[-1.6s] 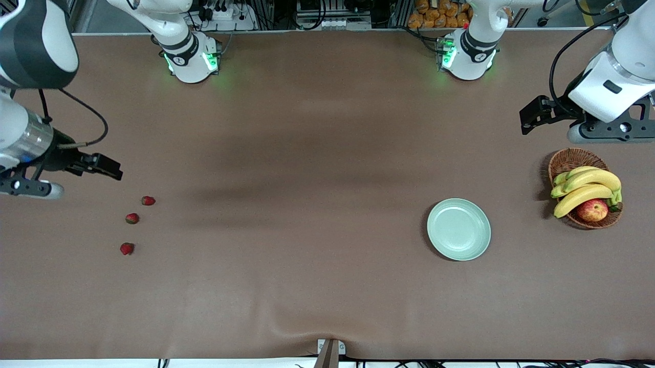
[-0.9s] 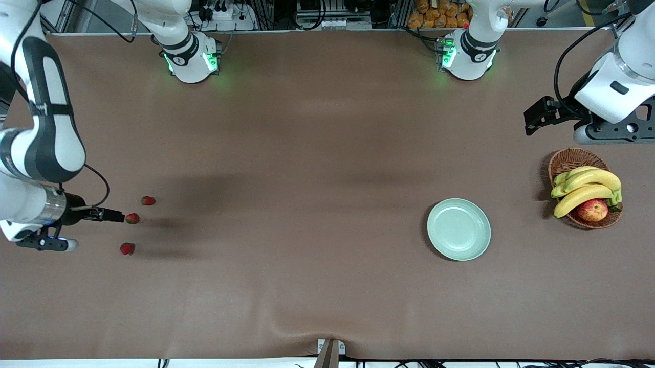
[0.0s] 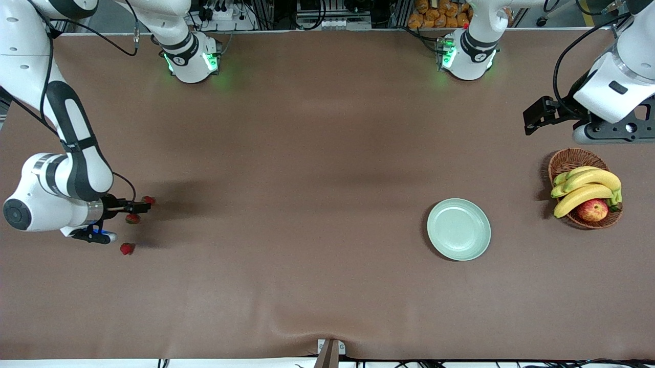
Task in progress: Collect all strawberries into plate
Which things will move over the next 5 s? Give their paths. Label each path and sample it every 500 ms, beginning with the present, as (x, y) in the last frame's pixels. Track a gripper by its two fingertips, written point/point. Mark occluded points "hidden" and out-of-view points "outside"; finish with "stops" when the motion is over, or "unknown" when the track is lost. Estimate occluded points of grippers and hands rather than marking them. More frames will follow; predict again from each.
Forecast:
red strawberry: (148, 200) (149, 200) (150, 199) (175, 196) (221, 191) (284, 189) (337, 185) (348, 183) stops
robot's left gripper: (528, 132)/(572, 131) (528, 132)/(572, 131) (528, 132)/(572, 131) (528, 132)/(572, 131) (527, 132)/(572, 131) (527, 132)/(571, 131) (526, 134)/(570, 133) (526, 136)/(570, 135) (529, 137)/(573, 135) (532, 142)/(575, 140) (500, 172)/(537, 171)
robot's right gripper: (125, 201)/(148, 205) (137, 200)/(155, 203) (146, 199)/(154, 201) (160, 195)/(169, 198) (209, 188)/(218, 193) (280, 185)/(287, 193) (336, 177)/(341, 185) (346, 177)/(351, 185) (346, 177)/(352, 186) (333, 174)/(347, 197) (280, 184)/(298, 209)

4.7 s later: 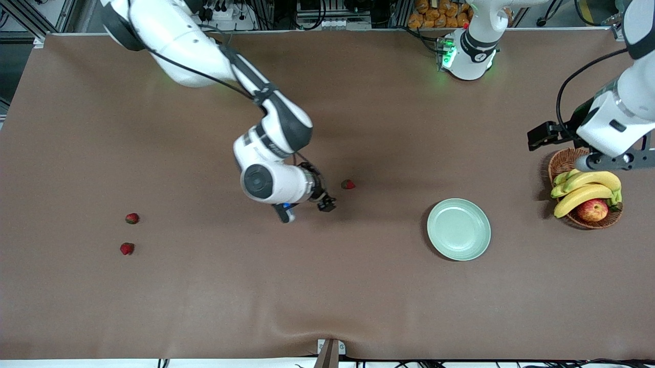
red strawberry: (349, 184) (351, 182) (351, 182) hidden hidden hidden hidden hidden hidden hidden (463, 233)
red strawberry: (132, 218) hidden hidden (132, 218) (132, 218) (132, 218) (132, 217) (133, 215) (133, 213) (144, 200) (163, 181)
robot's left gripper: (531, 149)/(572, 146) (473, 179)/(508, 180) (384, 187)/(416, 188) (327, 192)/(352, 182) (334, 194)/(356, 179) (337, 195)/(355, 177) (343, 192)/(359, 175) (347, 188)/(355, 180) (348, 187)/(354, 181) (354, 195)/(360, 189) (458, 238)/(461, 229)
robot's right gripper: (317, 175)/(332, 199) (258, 187)/(278, 212) (173, 194)/(200, 209) (101, 214)/(132, 221) (112, 231)/(141, 230) (115, 224)/(142, 221) (121, 221)/(137, 219) (127, 220)/(135, 218) (127, 215)/(135, 214) (138, 203)/(147, 203) (156, 182)/(164, 186)

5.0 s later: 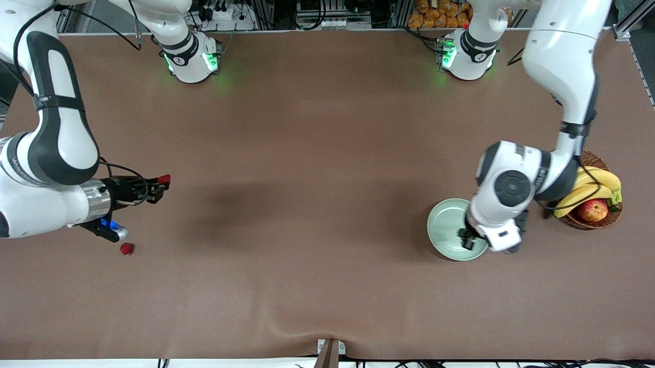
red strawberry: (164, 180) (238, 183) (297, 191) (323, 194) (333, 195) (344, 196) hidden hidden hidden hidden hidden
robot's left gripper: (463, 239)/(466, 231) (468, 239)/(472, 232) (464, 245)/(473, 225) (457, 246)/(469, 221) (443, 242)/(456, 218) (425, 236)/(437, 212) (363, 214)/(374, 190) (341, 204)/(347, 180) (343, 210)/(346, 185) stops
robot's right gripper: (159, 181)/(167, 185) (229, 182)/(236, 188) (296, 189)/(302, 196) (331, 194)/(335, 201) (338, 191)/(347, 205) (301, 191)/(316, 215) (229, 190)/(249, 214) (155, 204)/(177, 221) (121, 235)/(149, 239) (101, 255)/(129, 250) (116, 253)/(139, 248)

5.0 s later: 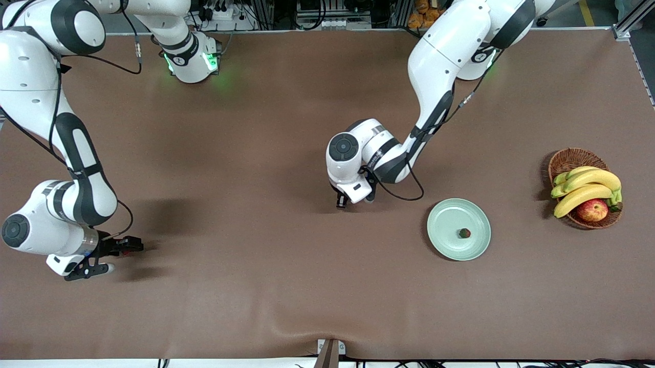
red strawberry: hidden hidden hidden hidden (234, 193) (279, 189) hidden hidden hidden (325, 202) (325, 202)
robot's left gripper: (343, 205)/(345, 187) (343, 202)/(344, 194) (368, 225)/(368, 216) (431, 243)/(433, 234) (449, 228)/(454, 220) (442, 228)/(452, 212) (442, 233)/(457, 211) (431, 232)/(448, 211) (397, 225)/(418, 207) (342, 212)/(367, 200) (313, 207)/(339, 201)
robot's right gripper: (117, 253)/(140, 248) (127, 249)/(136, 247) (130, 240)/(138, 239) (171, 226)/(179, 228) (221, 200)/(229, 205) (291, 185)/(298, 192) (324, 196)/(330, 202) (326, 195)/(338, 208) (291, 195)/(308, 217) (248, 201)/(269, 224) (183, 208)/(210, 223)

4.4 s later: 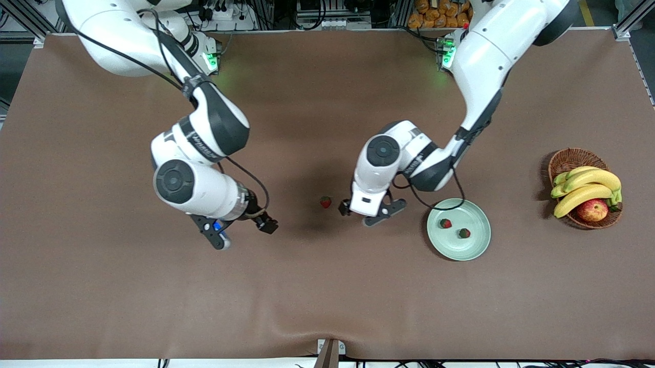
red strawberry: (325, 202) (325, 202) (325, 202) (325, 203) (324, 203) hidden hidden hidden hidden hidden (448, 242)
robot's left gripper: (348, 213)/(372, 200) (314, 207)/(340, 201) (312, 206)/(338, 202) (312, 203)/(334, 200) (319, 204)/(328, 203) (350, 236)/(359, 232) (418, 248)/(425, 241) (446, 248)/(452, 240) (462, 238)/(467, 230) (460, 240)/(472, 223) (474, 244)/(494, 222)
robot's right gripper: (253, 200)/(273, 223) (191, 207)/(217, 224) (100, 221)/(134, 221) (64, 170)/(101, 167) (59, 162)/(97, 160) (42, 163)/(82, 162) (38, 161)/(80, 158) (36, 161)/(79, 158) (36, 162)/(79, 158) (25, 162)/(71, 159) (25, 158)/(70, 154)

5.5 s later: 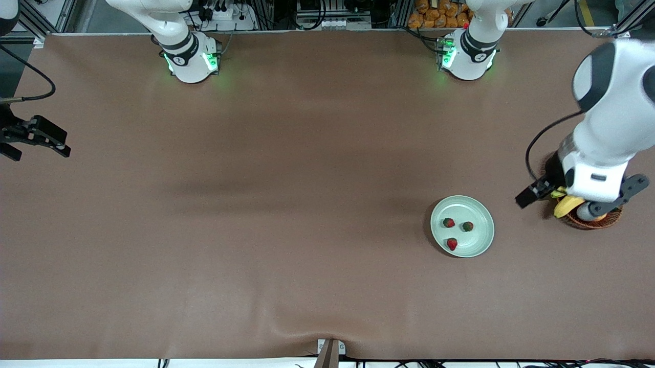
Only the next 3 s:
robot's left gripper: (521, 205)/(551, 186) (542, 149)/(583, 139) (541, 120)/(584, 118) (544, 113)/(589, 114) stops

